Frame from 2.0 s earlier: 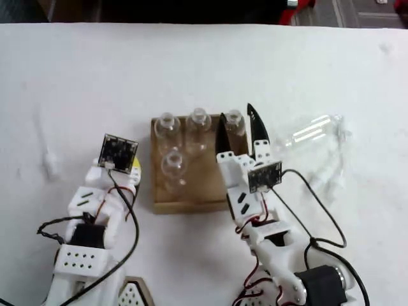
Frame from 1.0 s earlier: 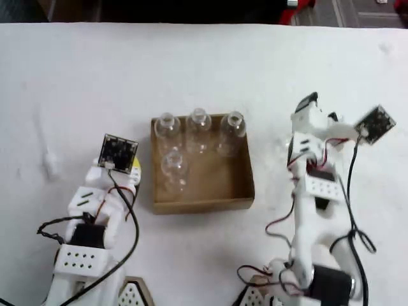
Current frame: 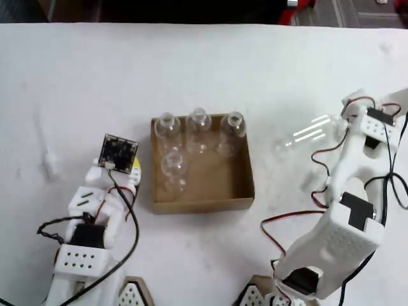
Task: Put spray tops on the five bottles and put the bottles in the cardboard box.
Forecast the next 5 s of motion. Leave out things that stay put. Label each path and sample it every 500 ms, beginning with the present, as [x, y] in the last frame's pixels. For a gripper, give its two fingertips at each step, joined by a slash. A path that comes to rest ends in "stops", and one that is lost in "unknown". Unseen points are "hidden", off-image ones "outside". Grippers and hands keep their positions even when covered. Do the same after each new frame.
right gripper: [349, 108]/[366, 129] [334, 106]/[352, 128] [331, 108]/[348, 129] [330, 110]/[347, 130] [329, 111]/[346, 131] [325, 113]/[341, 132] [326, 113]/[339, 128] [326, 113]/[335, 125] [325, 113]/[333, 124] [326, 114]/[333, 124] [325, 110]/[333, 121]

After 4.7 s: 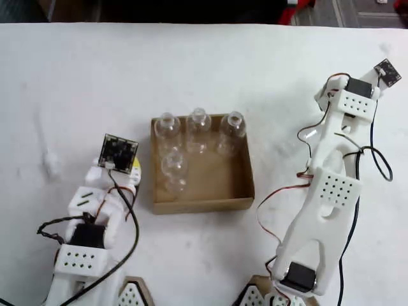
clear plastic bottle: [305, 136] [305, 130] [305, 124] [311, 108] [296, 111] [260, 139] [241, 155] [233, 161] [230, 165] [228, 167] [226, 166]
right gripper: [326, 114]/[333, 124] [325, 108]/[333, 118] [324, 102]/[332, 112] [332, 81]/[341, 91] [318, 60]/[330, 70] [277, 75]/[292, 81] [248, 102]/[263, 101] [226, 127]/[241, 120] [221, 136]/[235, 130] [220, 138]/[234, 133] [218, 137]/[232, 134]

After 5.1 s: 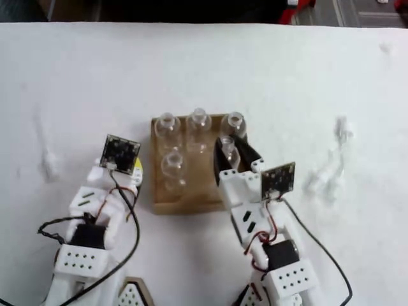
clear plastic bottle: [225, 166] [223, 171] [224, 172] [228, 176] [232, 178] [234, 180] [235, 181] stops
right gripper: [218, 137]/[232, 134] [217, 143]/[230, 140] [219, 146]/[231, 143] [220, 152]/[233, 149] [220, 155]/[234, 151] [221, 158]/[236, 151] [222, 160]/[239, 152] [223, 161]/[243, 151] [223, 163]/[248, 151] [223, 166]/[252, 153] [220, 164]/[261, 148]

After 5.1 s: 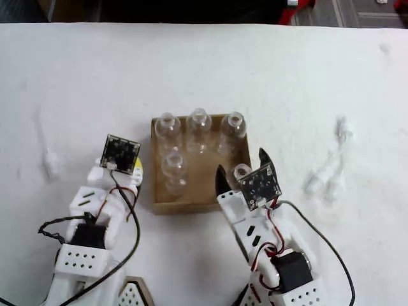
left gripper: [126, 157]/[138, 158] [126, 157]/[138, 158] [124, 157]/[136, 158] [114, 157]/[126, 158] [97, 152]/[107, 156] [66, 167]/[74, 175] [31, 185]/[42, 199] [14, 148]/[33, 178] [21, 157]/[34, 177] [31, 169]/[45, 174] [36, 171]/[49, 173]
right gripper: [220, 164]/[261, 148] [269, 153]/[299, 150] [312, 143]/[329, 149] [316, 144]/[326, 148] [312, 145]/[322, 150] [310, 143]/[319, 149] [309, 144]/[318, 149] [303, 143]/[314, 147] stops

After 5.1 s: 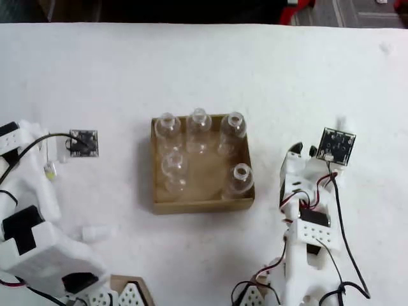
white spray top with tube: [48, 153] [49, 153] [50, 153] [51, 153] hidden [70, 161] [74, 157] hidden hidden hidden [100, 97]
left gripper: [37, 171]/[50, 173] [39, 170]/[52, 172] [41, 169]/[55, 171] [51, 171]/[65, 173] [70, 178]/[85, 181] [59, 176]/[73, 178] [63, 173]/[77, 176] [73, 157]/[87, 159] [95, 137]/[108, 147] [86, 116]/[104, 123] [91, 90]/[110, 92]
right gripper: [301, 143]/[312, 147] [301, 143]/[312, 147] [301, 143]/[312, 147] [301, 143]/[312, 147] [301, 143]/[312, 147] [301, 143]/[312, 147] [301, 143]/[312, 147] [301, 143]/[312, 147] [301, 143]/[312, 147] [296, 142]/[308, 145] [293, 141]/[306, 144]

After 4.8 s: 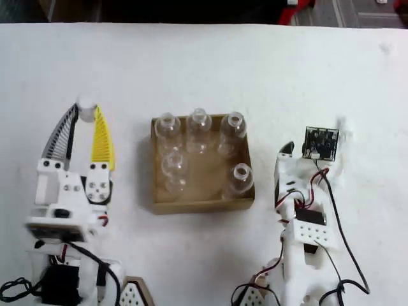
white spray top with tube: [87, 110] [120, 77] [142, 52] [145, 42] [153, 60] [163, 82] [170, 101] [171, 111] [172, 117] stops
left gripper: [76, 104]/[98, 106] [112, 70]/[129, 71] [135, 45]/[151, 45] [138, 36]/[154, 35] [147, 51]/[162, 51] [157, 72]/[171, 73] [165, 89]/[179, 91] [166, 98]/[190, 103] [163, 102]/[192, 108] [138, 123]/[167, 138] [101, 160]/[130, 190]

